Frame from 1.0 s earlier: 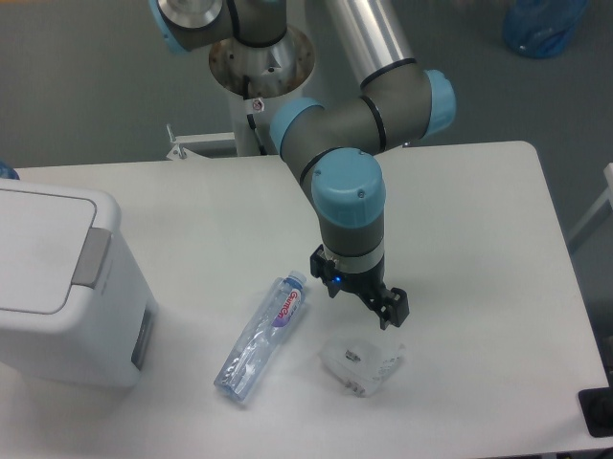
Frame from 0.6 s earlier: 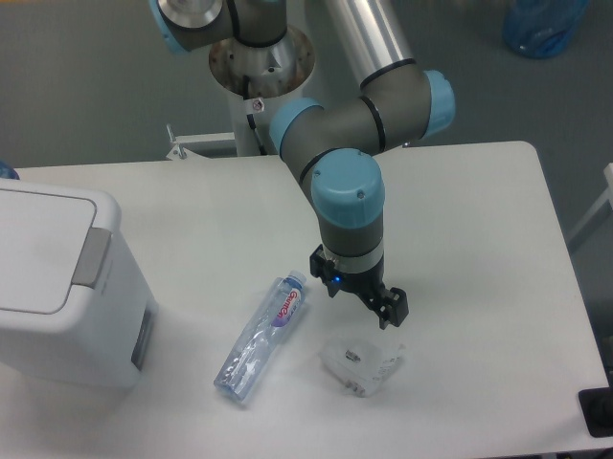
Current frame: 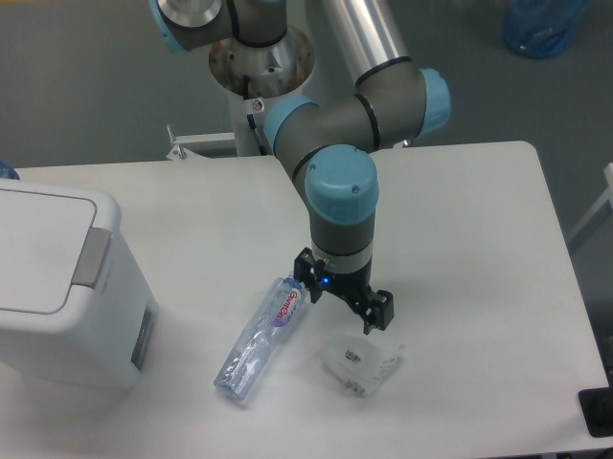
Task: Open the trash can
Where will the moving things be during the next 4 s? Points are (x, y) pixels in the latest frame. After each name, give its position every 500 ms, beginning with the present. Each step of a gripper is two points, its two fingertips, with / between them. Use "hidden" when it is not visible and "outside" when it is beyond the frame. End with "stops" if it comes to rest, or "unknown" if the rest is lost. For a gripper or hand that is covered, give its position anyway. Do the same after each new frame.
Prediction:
gripper: (369, 328)/(322, 299) (329, 334)/(273, 312) (266, 338)/(207, 310) (211, 318)/(149, 283) (178, 288)/(112, 248) (158, 301)/(94, 260) stops

